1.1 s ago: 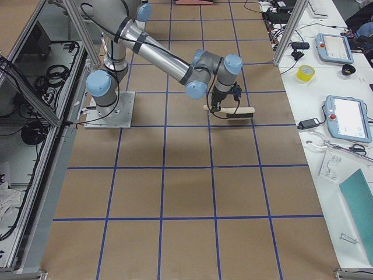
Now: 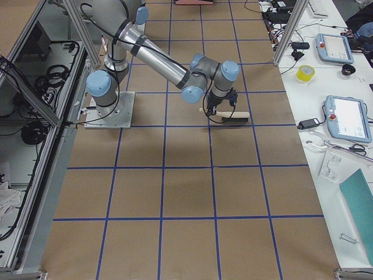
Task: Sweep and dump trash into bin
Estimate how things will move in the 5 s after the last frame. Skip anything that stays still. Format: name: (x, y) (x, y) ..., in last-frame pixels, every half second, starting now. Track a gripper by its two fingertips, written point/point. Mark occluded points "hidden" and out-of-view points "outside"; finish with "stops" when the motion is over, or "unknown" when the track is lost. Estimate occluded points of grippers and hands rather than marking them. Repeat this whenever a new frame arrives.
cream dustpan: hidden hidden hidden hidden (212, 32) (215, 33) (219, 34) stops
robot's left gripper: outside outside outside outside (214, 11)/(210, 11) (217, 12)/(213, 12) (221, 14)/(216, 14) (222, 15)/(216, 15) (226, 8)/(214, 10) outside outside
robot's right gripper: (207, 112)/(207, 115) (208, 107)/(208, 118) (211, 97)/(211, 110) (210, 71)/(208, 85) (206, 50)/(204, 62) (202, 40)/(200, 51) stops

